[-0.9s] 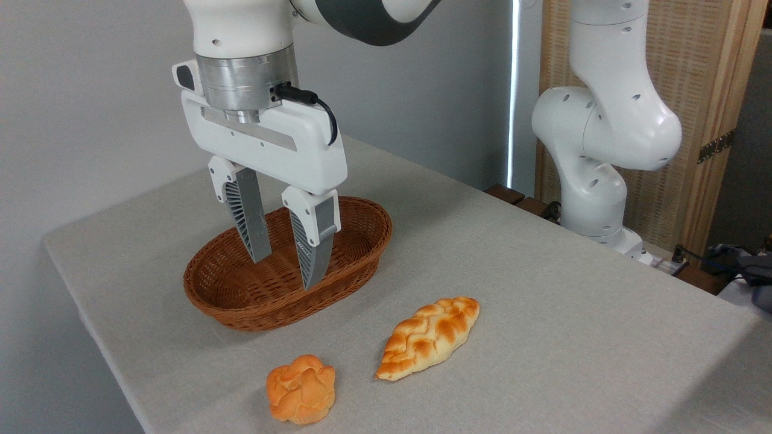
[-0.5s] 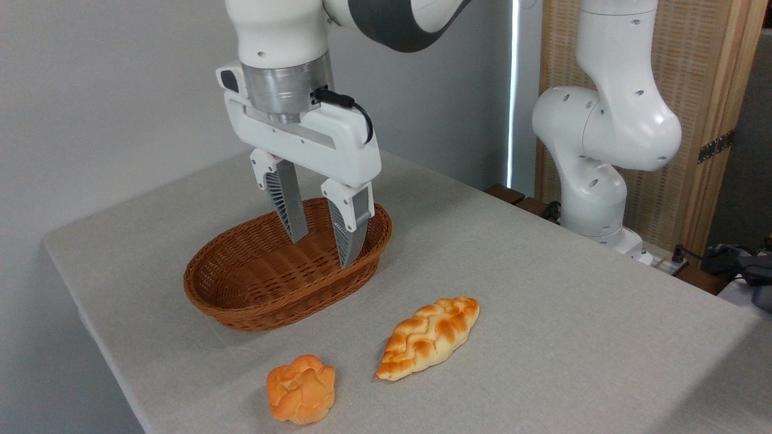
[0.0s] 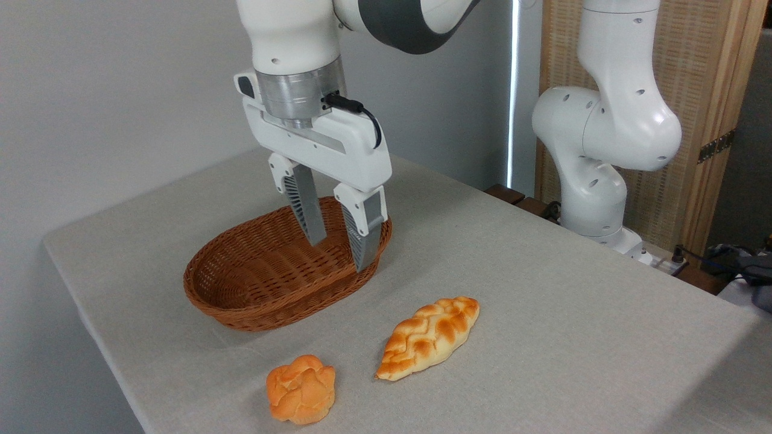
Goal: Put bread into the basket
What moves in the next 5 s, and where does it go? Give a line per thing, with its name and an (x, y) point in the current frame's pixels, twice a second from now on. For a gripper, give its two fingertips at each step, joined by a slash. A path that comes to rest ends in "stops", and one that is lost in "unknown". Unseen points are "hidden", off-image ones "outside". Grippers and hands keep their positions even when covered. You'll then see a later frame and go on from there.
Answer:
long braided bread: (428, 338) (428, 338) (428, 338) (428, 338) (428, 338) (428, 338) (428, 338) (428, 338) (427, 338) (393, 314) (331, 259)
white gripper with grey fingers: (317, 244)/(363, 270) (372, 259)/(411, 282) (415, 287)/(455, 311) (437, 298)/(479, 320) (434, 301)/(474, 324) (430, 305)/(469, 328) (426, 311)/(465, 333) (426, 315)/(461, 336) (427, 317)/(457, 333) (396, 291)/(422, 305) (338, 238)/(360, 251)

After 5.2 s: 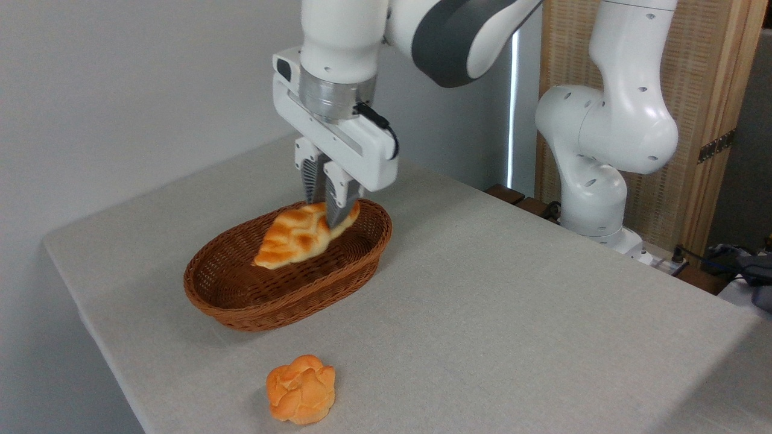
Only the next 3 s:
long braided bread: (305, 234) (310, 249) (315, 264) stops
white gripper with grey fingers: (314, 213)/(334, 228) (303, 210)/(327, 232) (293, 206)/(320, 236) (294, 200)/(324, 231) (297, 179)/(333, 215) (281, 185)/(321, 218) (282, 200)/(323, 230)

